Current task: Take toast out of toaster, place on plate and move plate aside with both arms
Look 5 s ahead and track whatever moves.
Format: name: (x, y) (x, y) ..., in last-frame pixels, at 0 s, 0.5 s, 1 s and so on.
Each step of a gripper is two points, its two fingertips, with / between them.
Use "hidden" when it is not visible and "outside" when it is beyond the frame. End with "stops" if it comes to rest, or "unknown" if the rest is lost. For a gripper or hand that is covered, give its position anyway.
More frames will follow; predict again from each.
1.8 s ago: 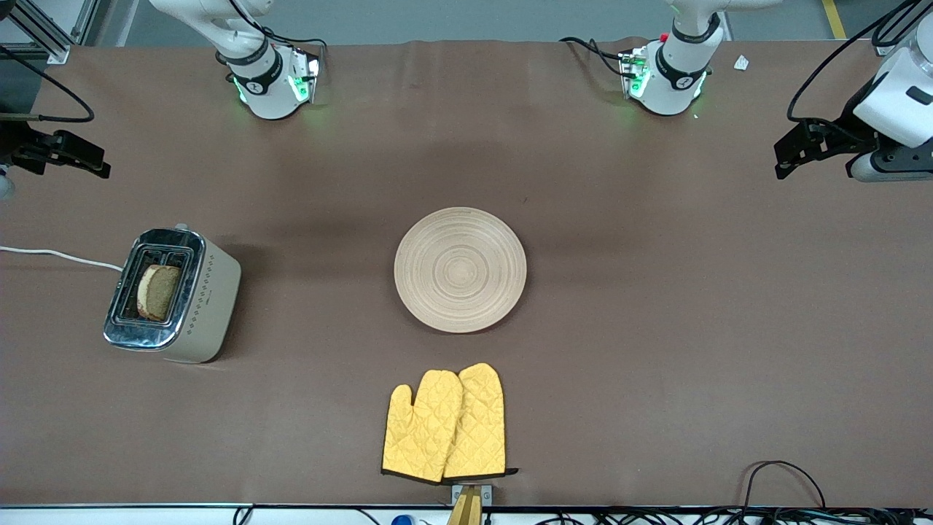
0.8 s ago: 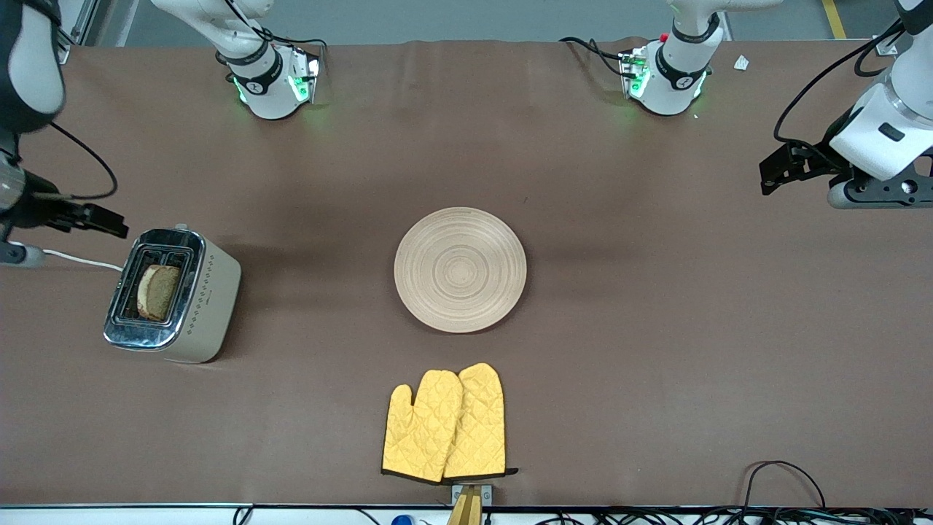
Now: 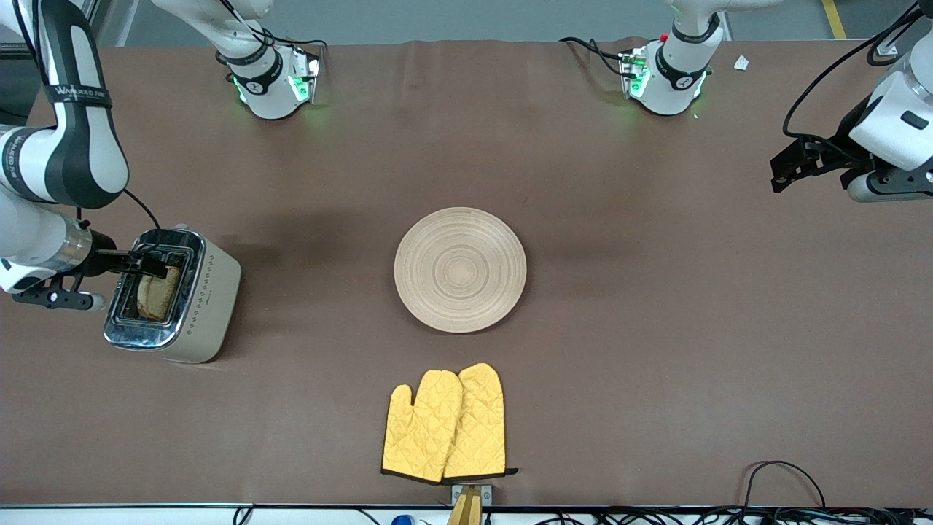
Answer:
slice of toast: (159, 293) (159, 293) (159, 290) (180, 267) (277, 272) (406, 273) (469, 266) (450, 271) (433, 274) stops
robot's left gripper: (777, 187)/(842, 184) (778, 187)/(842, 184) (777, 187)/(842, 184) (778, 187)/(842, 184) (778, 187)/(842, 184) (778, 187)/(842, 183) (762, 194)/(821, 192) (716, 241)/(758, 239) (660, 257)/(690, 262) (596, 265)/(619, 272) (556, 261)/(573, 268)
robot's right gripper: (118, 268)/(161, 273) (136, 279)/(158, 281) (146, 277)/(150, 278) (128, 240)/(132, 240) (261, 263)/(263, 263) (398, 262)/(400, 262) (456, 250)/(458, 250) (420, 268)/(422, 268) (402, 263)/(406, 263) (393, 250)/(414, 254) (279, 262)/(310, 262)

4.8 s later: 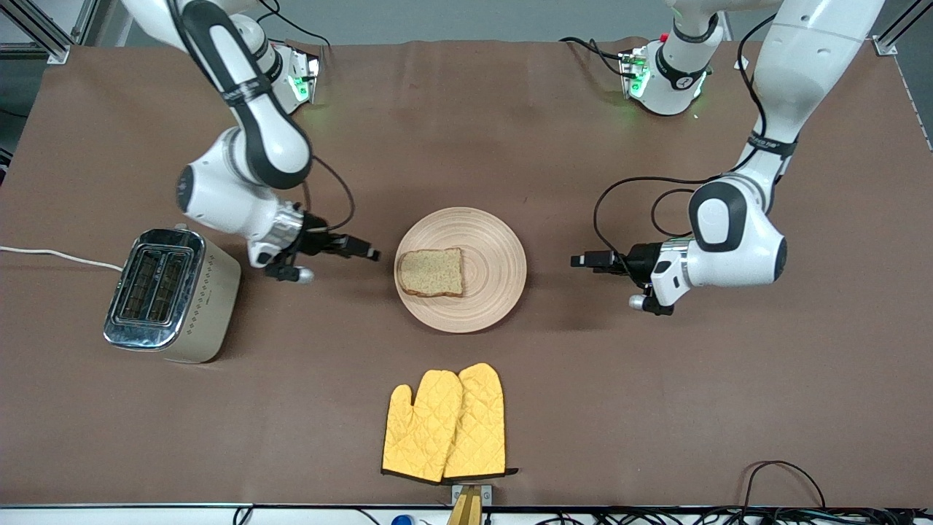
slice of toast: (430, 273) (430, 273) (430, 273) (430, 273) (430, 273) (442, 280) (456, 289) (487, 299) (574, 314) (642, 324) (655, 320)
round wooden plate: (461, 270) (461, 270) (461, 270) (461, 270) (461, 270) (472, 276) (484, 283) (515, 292) (603, 306) (670, 315) (682, 311)
robot's left gripper: (572, 262)/(593, 268) (544, 260)/(556, 268) (522, 260)/(532, 266) (513, 260)/(521, 265) (513, 262)/(518, 265) (514, 264)/(516, 264) (518, 274)/(520, 275) (581, 281)/(582, 282) (669, 289)/(669, 290) (738, 302)/(738, 302) (738, 297)/(739, 297)
robot's right gripper: (354, 253)/(380, 256) (183, 252)/(221, 250) (16, 231)/(81, 224) outside/(41, 189) (24, 193)/(86, 193) (33, 177)/(96, 175) (22, 166)/(86, 165) (11, 163)/(75, 164) stops

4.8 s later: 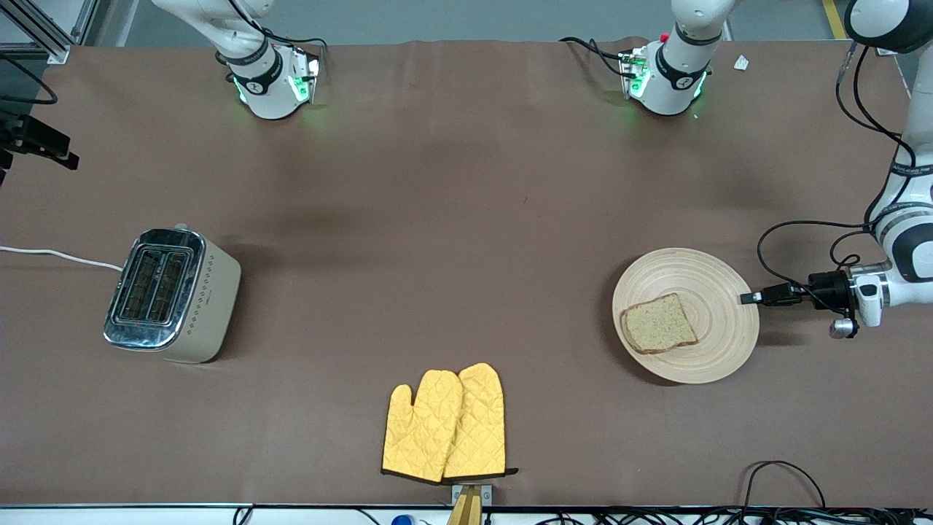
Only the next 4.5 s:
robot's left gripper: (744, 300)/(744, 301) (735, 292)/(735, 293) (740, 292)/(740, 294) (771, 306)/(773, 311) (780, 301)/(804, 306) (768, 276)/(814, 281) (772, 257)/(832, 263) (780, 196)/(848, 199) (769, 165)/(833, 163) (766, 156)/(830, 154)

